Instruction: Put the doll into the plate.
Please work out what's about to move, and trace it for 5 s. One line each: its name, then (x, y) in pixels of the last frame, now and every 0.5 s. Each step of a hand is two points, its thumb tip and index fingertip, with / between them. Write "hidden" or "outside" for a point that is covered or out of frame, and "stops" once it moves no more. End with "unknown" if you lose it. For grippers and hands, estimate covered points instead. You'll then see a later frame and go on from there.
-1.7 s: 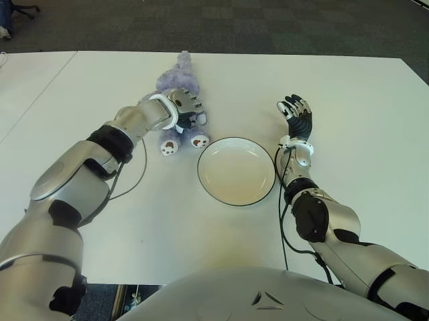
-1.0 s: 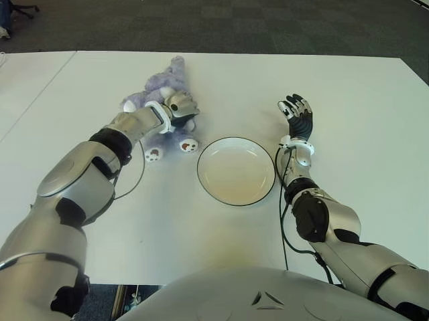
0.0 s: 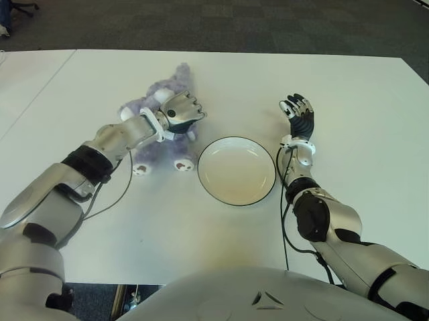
left robot hand: (195, 120)/(204, 116) (200, 101)/(211, 93) (199, 89)/(212, 79) (196, 80)/(210, 70) (193, 79)/(209, 66) (178, 96)/(193, 68) (150, 120)/(160, 76) (149, 123)/(153, 79) (156, 125)/(160, 84) (174, 128)/(177, 93) (186, 134)/(189, 102)
right robot hand: (280, 103)/(288, 96) (280, 103)/(288, 96) (280, 103)/(288, 96) (280, 103)/(288, 96) (280, 103)/(288, 96) (277, 107)/(282, 98) (273, 111)/(274, 98) stops

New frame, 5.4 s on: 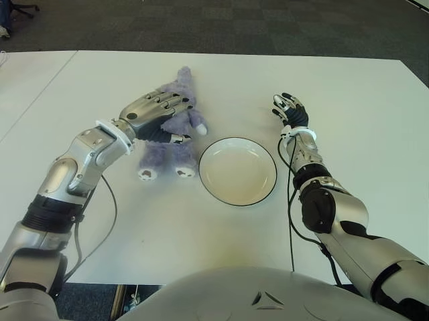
purple plush doll: (169, 126) (169, 126) (166, 124) (164, 124) (158, 117) (151, 108) (149, 105) (151, 104) (153, 104) (178, 108) (182, 108)
left robot hand: (191, 138)/(192, 107) (191, 140)/(192, 110) (180, 140)/(180, 114) (171, 139)/(171, 112) (162, 133)/(163, 109) (160, 125)/(164, 105) (163, 119)/(168, 104) (167, 117)/(173, 103) (172, 114)/(179, 102) (197, 109)/(206, 102) (219, 84)/(235, 73)
right robot hand: (273, 111)/(274, 98) (273, 111)/(274, 98) (273, 110)/(274, 98) (273, 110)/(274, 98) (275, 110)/(275, 98) (277, 111)/(276, 99) (278, 111)/(277, 100) (279, 111)/(278, 101) (280, 110)/(280, 101) (281, 106)/(284, 99) (280, 105)/(285, 99)

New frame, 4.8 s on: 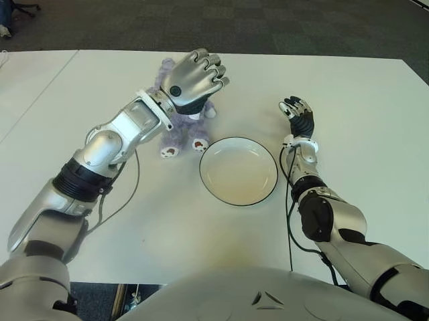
left robot hand: (213, 92)/(227, 82) (227, 71)/(246, 60) (241, 66)/(263, 51) (209, 75)/(227, 61) (146, 91)/(158, 70) (148, 120)/(152, 82) (158, 122)/(158, 91) (178, 121)/(179, 96) (183, 116)/(182, 86) (178, 107)/(174, 72) (175, 103)/(170, 67)

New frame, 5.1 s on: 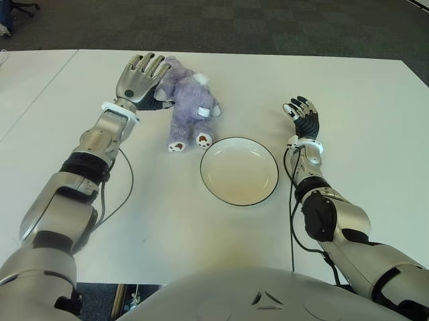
purple plush doll: (189, 104) (191, 104) (197, 103) (199, 104) (197, 103) (197, 101) (196, 101) (192, 101) (188, 101) stops
left robot hand: (174, 103)/(170, 66) (179, 106)/(175, 69) (189, 108)/(186, 75) (191, 111)/(188, 79) (185, 115)/(180, 84) (183, 116)/(177, 88) (176, 117)/(173, 91) (167, 111)/(168, 88) (165, 101)/(165, 83) (164, 91)/(164, 77) (169, 82)/(170, 67)

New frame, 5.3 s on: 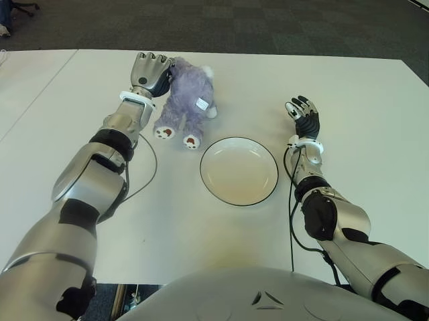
purple plush doll: (188, 100) (194, 83) (212, 58) (225, 61) (237, 65) (247, 72) (243, 97) (238, 122) (230, 150) (230, 155) (230, 160)
left robot hand: (172, 77)/(174, 62) (177, 58)/(181, 43) (190, 36)/(195, 20) (201, 33)/(209, 14) (211, 30)/(222, 10) (220, 31)/(234, 10) (218, 53)/(233, 32) (215, 76)/(231, 56) (210, 102)/(224, 83) (212, 114)/(224, 97) (214, 125)/(225, 110)

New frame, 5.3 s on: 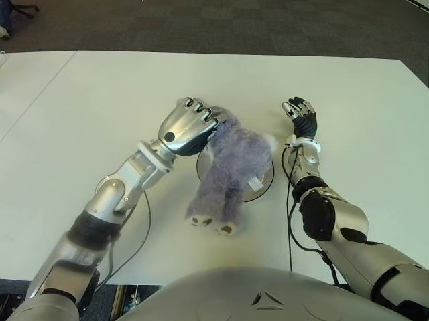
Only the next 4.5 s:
purple plush doll: (229, 162) (229, 161) (229, 161) (229, 160) (236, 159) (238, 159) (234, 159) (229, 159) (225, 160) (225, 160)
left robot hand: (215, 132)/(225, 118) (217, 132)/(227, 118) (217, 132)/(227, 118) (217, 132)/(227, 118) (225, 140)/(239, 106) (228, 148)/(241, 101) (217, 138)/(232, 87) (204, 121)/(215, 67) (178, 89)/(170, 32) (151, 60)/(127, 0)

